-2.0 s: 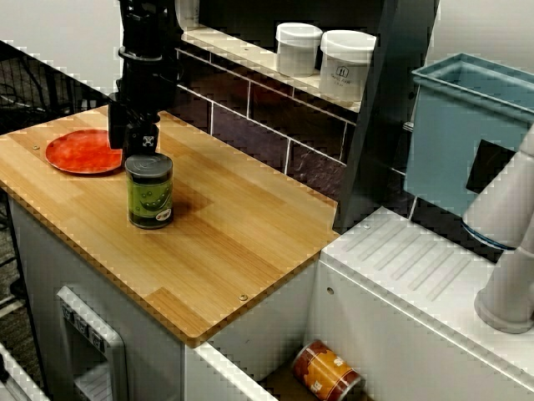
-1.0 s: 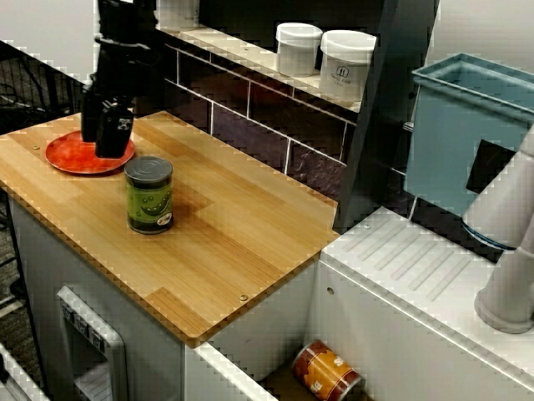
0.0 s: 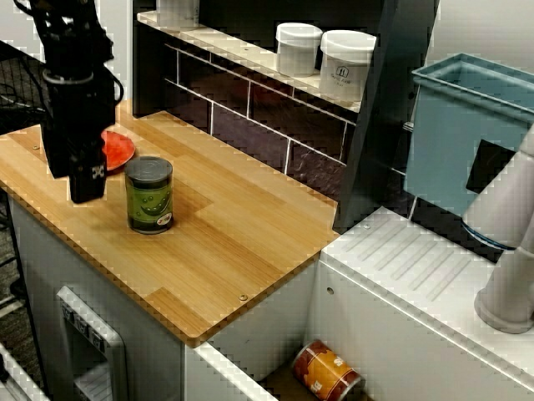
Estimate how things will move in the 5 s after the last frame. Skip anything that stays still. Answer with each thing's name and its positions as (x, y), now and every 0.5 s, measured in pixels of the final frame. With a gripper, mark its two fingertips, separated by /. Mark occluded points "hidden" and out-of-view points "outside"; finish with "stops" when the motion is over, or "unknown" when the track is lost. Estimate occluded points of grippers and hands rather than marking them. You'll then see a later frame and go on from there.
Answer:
green can: (149, 195) (166, 191) (183, 188) (195, 181) (195, 176) (195, 176) (195, 176) (195, 177) (195, 179) (182, 186) (159, 194)
black robot gripper: (88, 200)/(64, 175) (127, 197)/(102, 175) (166, 193)/(141, 174) (186, 190)/(160, 174) (175, 181)/(147, 169) (165, 154)/(137, 146) (191, 126)/(163, 119) (226, 122)/(196, 115) (230, 154)/(198, 145) (220, 175)/(186, 163) (196, 182)/(162, 169)

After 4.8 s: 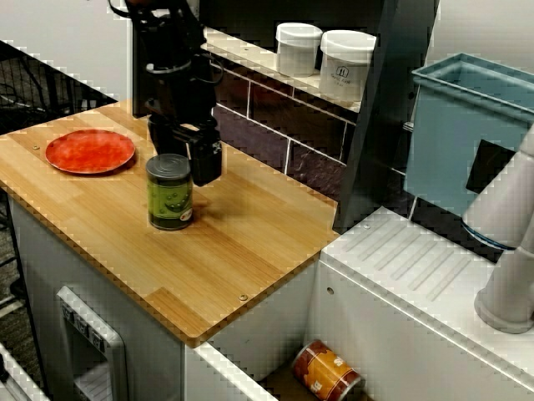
green can: (170, 192) (142, 196) (133, 198) (131, 198) (131, 198) (131, 198) (131, 198) (136, 201) (149, 210) (186, 231) (197, 236)
black robot gripper: (208, 182)/(173, 170) (179, 181)/(146, 168) (159, 159)/(127, 151) (120, 132)/(91, 128) (79, 153)/(68, 139) (56, 181)/(77, 160) (63, 200)/(93, 175) (86, 206)/(116, 180) (108, 215)/(138, 188) (142, 233)/(169, 204) (141, 217)/(167, 193)

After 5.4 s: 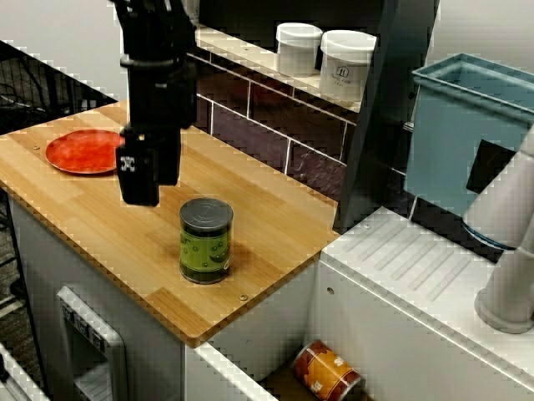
green can: (205, 241) (205, 241) (205, 241) (205, 241) (205, 241) (203, 240) (176, 229) (132, 208) (104, 190) (95, 175) (96, 167)
black robot gripper: (141, 205)/(165, 184) (160, 198)/(186, 177) (193, 207)/(219, 183) (223, 244)/(252, 213) (239, 286)/(268, 253) (225, 277)/(252, 249) (179, 256)/(212, 233) (128, 233)/(169, 214) (102, 217)/(142, 201) (96, 200)/(131, 184) (108, 181)/(140, 168)

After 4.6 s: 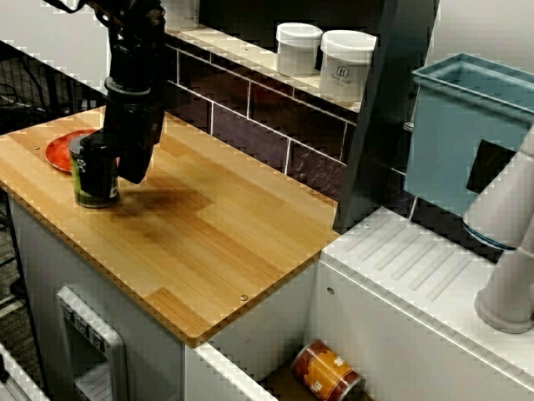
green can: (95, 171) (96, 166) (96, 165) (96, 165) (96, 165) (96, 165) (96, 165) (99, 166) (114, 176) (135, 184) (165, 200)
black robot gripper: (96, 196)/(130, 181) (111, 178)/(142, 165) (113, 129)/(137, 122) (83, 112)/(89, 105) (53, 113)/(43, 105) (38, 136)/(20, 123) (53, 155)/(28, 141) (68, 155)/(42, 143) (89, 162)/(60, 152) (114, 168)/(82, 159) (139, 195)/(106, 184)

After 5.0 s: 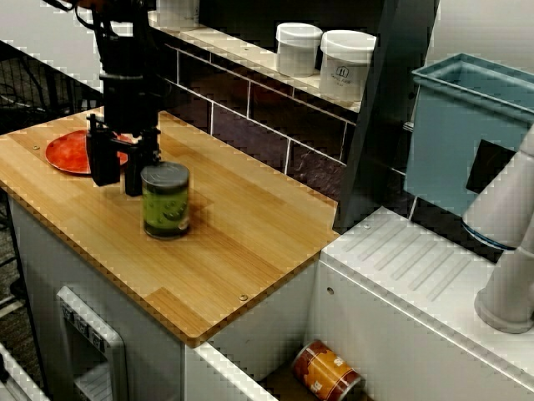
green can: (165, 200) (197, 224) (211, 234) (215, 237) (215, 237) (215, 237) (215, 237) (215, 237) (211, 236) (208, 235) (175, 216)
black robot gripper: (139, 195)/(106, 184) (164, 217)/(132, 203) (173, 225)/(142, 209) (160, 202)/(133, 186) (173, 190)/(164, 169) (195, 196)/(201, 172) (217, 185)/(224, 160) (234, 223)/(250, 196) (224, 239)/(249, 218) (214, 254)/(248, 240) (177, 233)/(214, 220)

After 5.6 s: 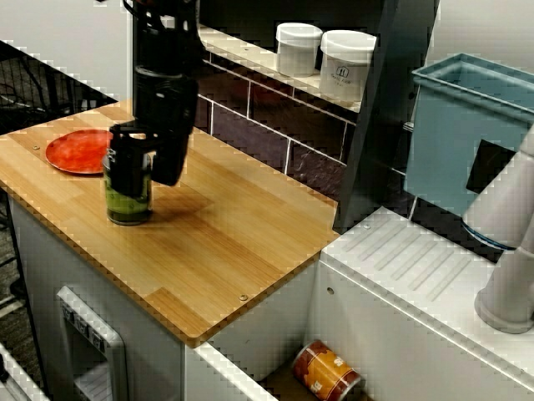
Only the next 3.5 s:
green can: (128, 188) (108, 168) (98, 150) stops
red plate: (90, 151) (89, 147) (88, 140) stops
black robot gripper: (125, 196)/(164, 183) (106, 173)/(142, 160) (98, 157)/(131, 145) (106, 161)/(137, 148) (110, 156)/(139, 145) (114, 156)/(141, 145) (116, 129)/(141, 124) (93, 112)/(109, 107)

